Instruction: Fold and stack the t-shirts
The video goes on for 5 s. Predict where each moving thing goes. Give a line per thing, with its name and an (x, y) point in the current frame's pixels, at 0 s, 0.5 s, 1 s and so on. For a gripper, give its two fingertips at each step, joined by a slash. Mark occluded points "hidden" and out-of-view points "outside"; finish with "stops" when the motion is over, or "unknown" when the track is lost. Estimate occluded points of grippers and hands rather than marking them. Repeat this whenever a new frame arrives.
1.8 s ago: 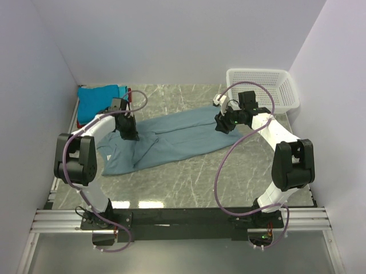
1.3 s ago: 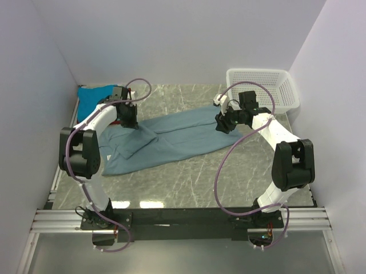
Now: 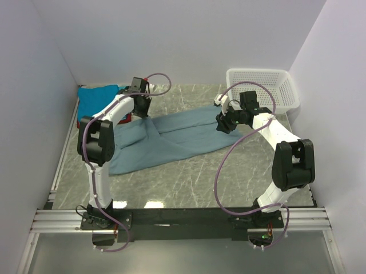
grey-blue t-shirt: (165, 140) (165, 140) (165, 140) (165, 140) (165, 140) (165, 140) (165, 140) (173, 144) (183, 150) (189, 153) (189, 153)
robot's left gripper: (144, 118)/(144, 118) (145, 118)/(145, 118) (141, 119)/(147, 121) (129, 104)/(141, 105) (110, 142)/(124, 131) (110, 160)/(119, 144) (109, 162)/(118, 146) (106, 158)/(116, 143) (112, 150)/(125, 139) (108, 144)/(122, 136) (111, 145)/(125, 138)
robot's right gripper: (217, 129)/(221, 123) (217, 129)/(221, 123) (217, 129)/(221, 123) (216, 130)/(220, 124) (215, 150)/(214, 137) (220, 152)/(218, 142) (219, 147)/(219, 147) (223, 155)/(223, 155) (236, 172)/(236, 172) (224, 163)/(223, 151) (167, 121)/(173, 116)

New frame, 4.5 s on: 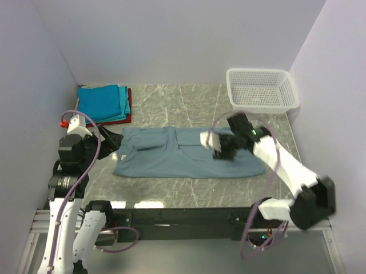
grey-blue t-shirt: (189, 153) (189, 153) (189, 153) (189, 153) (192, 149) (204, 140) (209, 136) (209, 136) (205, 134) (201, 132) (201, 132)
robot's left gripper: (107, 143)/(122, 135) (111, 145)/(125, 138) (115, 148)/(128, 141) (115, 148)/(128, 141) (116, 146)/(129, 140) (123, 147)/(134, 140) (140, 138)/(148, 132) (145, 131)/(151, 127) (145, 115)/(146, 115) (144, 98)/(151, 94) (119, 74)/(132, 71)
robot's right gripper: (219, 158)/(218, 146) (166, 122)/(173, 117) (170, 131)/(177, 128) (173, 135)/(174, 135) (183, 128)/(183, 128) (205, 112)/(207, 112) (194, 110)/(201, 108) (203, 140)/(210, 126) (203, 168)/(204, 154) (202, 172)/(203, 158) (203, 162)/(203, 161)

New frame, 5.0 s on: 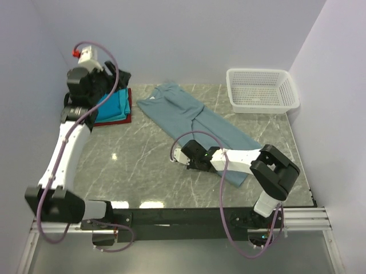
grey-blue t-shirt: (201, 132) (189, 142) (179, 156) (179, 156) (179, 156) (180, 155) (185, 151) (188, 148) stops
robot's left gripper: (118, 77)/(131, 74) (115, 118)/(129, 116) (110, 124)/(126, 122) (124, 129)/(137, 125) (126, 133)/(138, 130) (127, 134)/(139, 130) (131, 135)/(143, 131) (129, 126)/(142, 125) (138, 127)/(151, 130) (163, 149)/(169, 171) (175, 191)/(170, 210)
robot's right gripper: (203, 162)/(203, 161) (179, 170)/(179, 170) (160, 172)/(160, 162) (190, 119)/(197, 115) (184, 116)/(192, 117) (186, 115)/(187, 115) (200, 113)/(200, 113) (208, 111)/(208, 111) (206, 105)/(211, 106) (206, 123)/(213, 113) (215, 192)/(211, 175)

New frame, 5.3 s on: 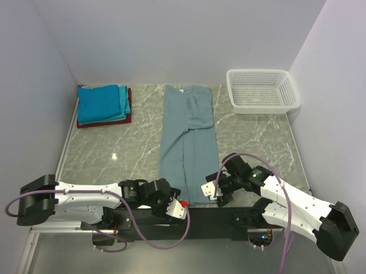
grey-blue t-shirt: (189, 147) (189, 147) (189, 147) (189, 146) (188, 146) (188, 146) (188, 146) (188, 145) (188, 139) (188, 128) (188, 123)
robot's left gripper: (174, 196)/(169, 211) (171, 196)/(168, 208) (169, 202)/(167, 207) (167, 192)/(166, 196) (166, 193)/(166, 193) (166, 194)/(166, 194) (167, 196)/(167, 196) (167, 196)/(167, 196) (168, 180)/(168, 180) (170, 137)/(170, 137) (171, 124)/(171, 124)
robot's right gripper: (214, 199)/(208, 184) (213, 202)/(205, 189) (212, 204)/(204, 191) (212, 206)/(204, 194) (211, 209)/(202, 197) (208, 207)/(206, 204) (208, 203)/(205, 198) (207, 199)/(207, 199) (206, 178)/(206, 178) (205, 143)/(205, 143) (204, 122)/(204, 122)

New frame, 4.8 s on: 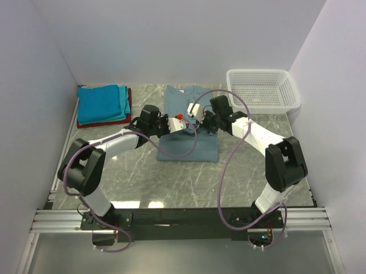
grey-blue t-shirt: (188, 124) (188, 122) (188, 122) (188, 121) (188, 121) (188, 121) (188, 121) (188, 121) (187, 121) (188, 126) (191, 138)
robot's left gripper: (171, 126)/(171, 126) (171, 121)/(171, 121) (172, 116)/(172, 116) (173, 115)/(173, 115) (169, 109)/(173, 118) (159, 104)/(167, 120) (166, 139)/(168, 155) (165, 142)/(166, 152) (163, 147)/(164, 152) (163, 151)/(163, 151) (170, 177)/(170, 177)
robot's right gripper: (205, 127)/(205, 127) (202, 120)/(202, 120) (204, 116)/(204, 116) (204, 117)/(204, 117) (203, 117)/(208, 110) (208, 117)/(213, 107) (211, 152)/(211, 139) (208, 155)/(207, 143) (209, 160)/(207, 148) (207, 152)/(207, 152) (217, 175)/(217, 175)

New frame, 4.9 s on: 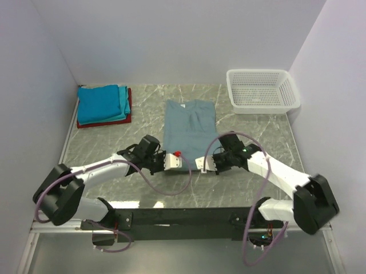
grey-blue t-shirt: (190, 135) (192, 147) (193, 136) (192, 129) (192, 129) (192, 129) (193, 129) stops
robot's left gripper: (167, 168)/(167, 168) (170, 173)/(170, 173) (167, 123)/(167, 123) (169, 112)/(169, 112) (149, 80)/(165, 88) (170, 108)/(174, 109) (167, 126)/(174, 125) (152, 121)/(167, 118) (160, 121)/(173, 115) (174, 121)/(180, 119) (169, 116)/(170, 116)
robot's right gripper: (213, 166)/(213, 166) (220, 175)/(220, 175) (215, 120)/(215, 120) (212, 112)/(212, 112) (213, 102)/(223, 94) (203, 124)/(203, 124) (210, 141)/(210, 141) (216, 136)/(216, 136) (217, 130)/(218, 130) stops

